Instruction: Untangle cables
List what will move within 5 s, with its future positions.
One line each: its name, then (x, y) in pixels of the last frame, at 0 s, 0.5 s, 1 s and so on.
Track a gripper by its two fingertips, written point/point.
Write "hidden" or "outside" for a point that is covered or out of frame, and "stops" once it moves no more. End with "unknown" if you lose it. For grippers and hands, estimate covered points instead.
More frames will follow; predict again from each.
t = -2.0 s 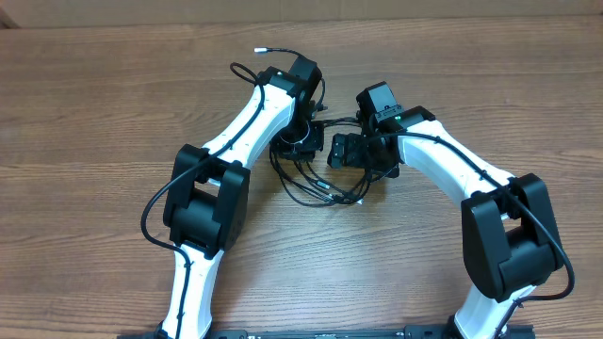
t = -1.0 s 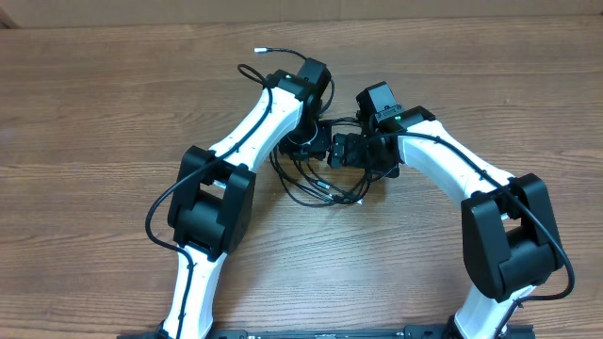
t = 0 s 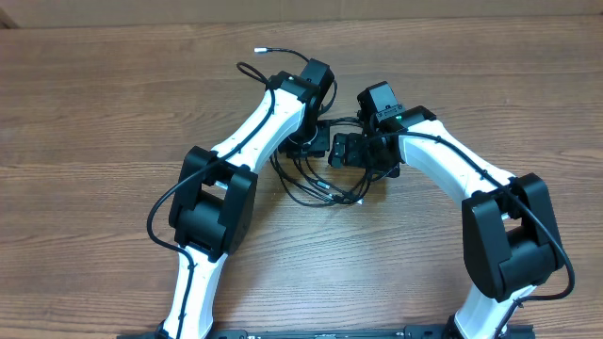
robot's left gripper: (305, 157)/(319, 156) (306, 162)/(314, 161) (305, 159)/(309, 159) (310, 145)/(317, 145) (304, 155)/(311, 155) (301, 163)/(301, 163) (294, 161)/(295, 161) (287, 167)/(287, 167) (287, 164)/(298, 162) (292, 140)/(301, 138) (303, 150)/(310, 149)
robot's right gripper: (332, 161)/(372, 167) (329, 151)/(368, 158) (354, 124)/(390, 138) (415, 117)/(448, 140) stops

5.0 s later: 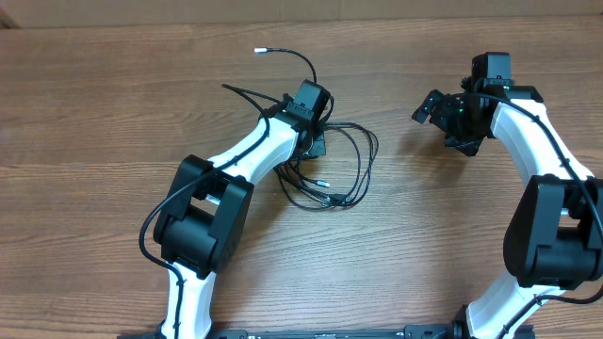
robot's left gripper: (303, 150)/(310, 149) (340, 145)/(353, 145) (371, 159)/(386, 164) (377, 158)/(392, 164) (385, 162)/(391, 165) (378, 168)/(388, 172) (378, 170)/(378, 170) (371, 160)/(371, 160) (394, 177)/(394, 177) (391, 186)/(395, 185) (396, 189)/(400, 188)

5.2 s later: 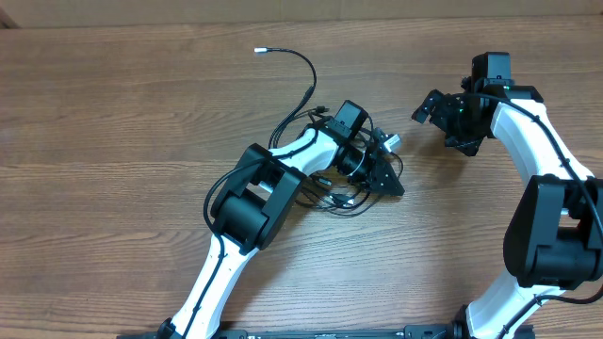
thin black cable with tag: (337, 164) (337, 164) (337, 164) (337, 164) (338, 165) (339, 165) (337, 160) (337, 147) (338, 143) (338, 144) (331, 142)
black cable with silver plugs: (318, 140) (318, 140) (318, 140) (318, 140) (318, 140) (318, 140) (319, 140) (325, 128) stops
robot's left gripper: (399, 191)/(404, 191) (398, 191)/(407, 191) (399, 187)/(421, 186) (402, 188)/(415, 189) (403, 195)/(412, 197) (407, 199)/(408, 199) (400, 184)/(400, 184) (401, 135)/(401, 136) (391, 127)/(391, 128) (390, 131)/(390, 131) (375, 128)/(375, 128)

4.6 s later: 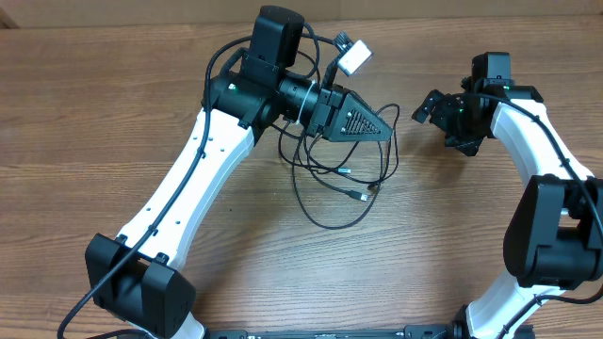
thin black cable with tag: (338, 144) (330, 141) (316, 140) (312, 144) (301, 150) (278, 159) (257, 172) (235, 178) (213, 179) (191, 180) (189, 180)
robot's left gripper: (389, 133)/(389, 133) (370, 125)/(370, 125) (346, 122)/(346, 122) (343, 131)/(343, 131) (332, 133)/(332, 133) (286, 122)/(286, 122) (186, 142)/(187, 142) (126, 167)/(126, 167) (96, 200)/(98, 195) (110, 191)/(115, 183) (170, 161)/(190, 145)

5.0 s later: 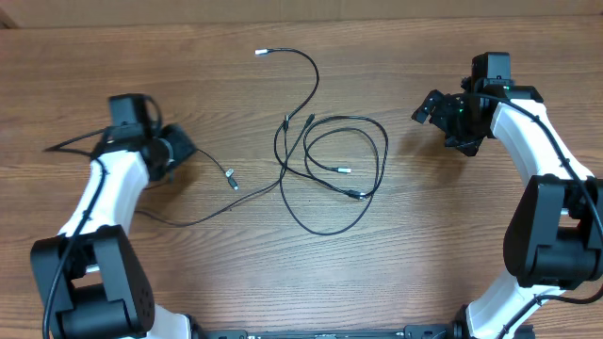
robot's left gripper: (170, 161)/(190, 145) (212, 183)/(244, 170) (234, 188)/(268, 191) (237, 189)/(268, 193) (235, 188)/(274, 193) (235, 188)/(275, 193) (235, 188)/(275, 193) (235, 188)/(275, 193) (236, 188)/(274, 193) (250, 188)/(258, 190) (254, 190)/(254, 190)

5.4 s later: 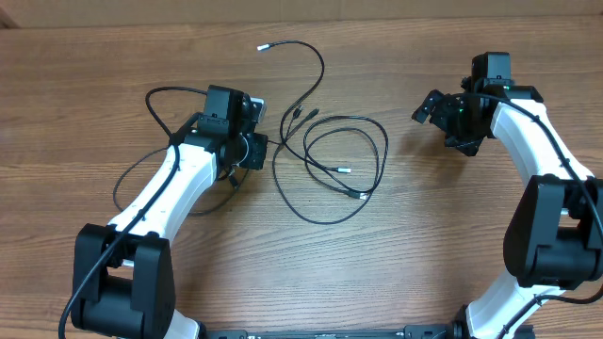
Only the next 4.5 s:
thin black cable with tag: (200, 168) (198, 170) (197, 171) (200, 171) (197, 174) (192, 177) (186, 179) (179, 179) stops
robot's left gripper: (257, 150)/(257, 150) (288, 159)/(288, 159) (235, 136)/(235, 136) (259, 141)/(259, 141) (242, 145)/(242, 145) (212, 152)/(212, 152) (179, 163)/(182, 162) (149, 175)/(154, 170) (133, 187)/(163, 161) (131, 195)/(163, 166)

